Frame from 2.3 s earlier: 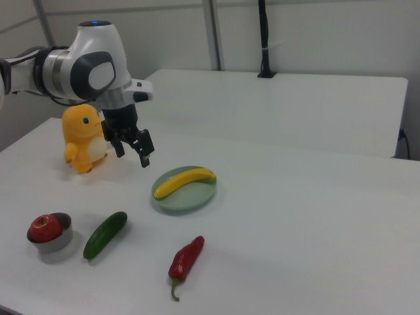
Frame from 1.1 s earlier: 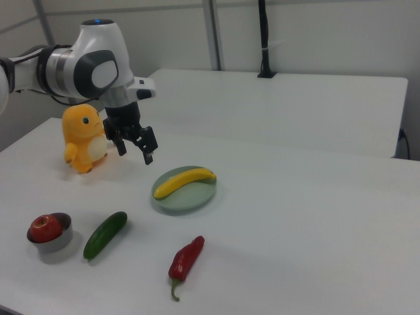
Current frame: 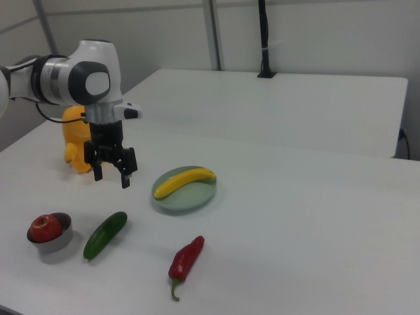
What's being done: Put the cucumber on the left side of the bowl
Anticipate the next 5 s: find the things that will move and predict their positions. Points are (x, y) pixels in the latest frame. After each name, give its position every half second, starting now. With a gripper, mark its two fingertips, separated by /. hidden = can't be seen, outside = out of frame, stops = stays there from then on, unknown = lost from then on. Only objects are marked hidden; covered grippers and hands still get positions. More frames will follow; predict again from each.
green cucumber: (105, 235) (105, 235) (105, 235) (105, 235) (105, 235) (105, 234) (104, 232) (110, 218) (116, 204) (116, 197) (95, 190)
gripper: (125, 187)/(100, 181) (124, 189)/(99, 183) (123, 200)/(98, 193) (112, 216)/(87, 209) (114, 228)/(89, 221) (113, 233)/(90, 228) (109, 233)/(97, 230) (114, 220)/(102, 217) (121, 205)/(109, 201) (123, 199)/(111, 196) (105, 188)/(93, 184)

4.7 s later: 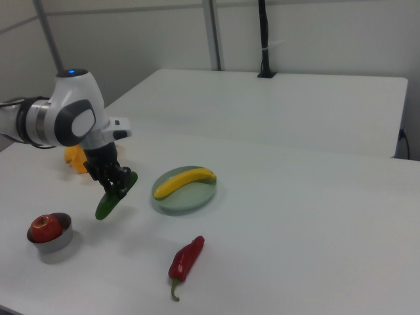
green cucumber: (115, 195) (80, 187) (45, 181) (24, 194) (21, 206) (23, 218) (24, 230) stops
gripper: (121, 196)/(109, 193) (91, 184)/(79, 178) (50, 183)/(40, 177) (25, 196)/(15, 191) (28, 209)/(18, 204) (26, 213)/(16, 208) (29, 216)/(14, 208) (33, 211)/(13, 202) (50, 187)/(28, 178) (85, 173)/(61, 166) (120, 168)/(94, 161)

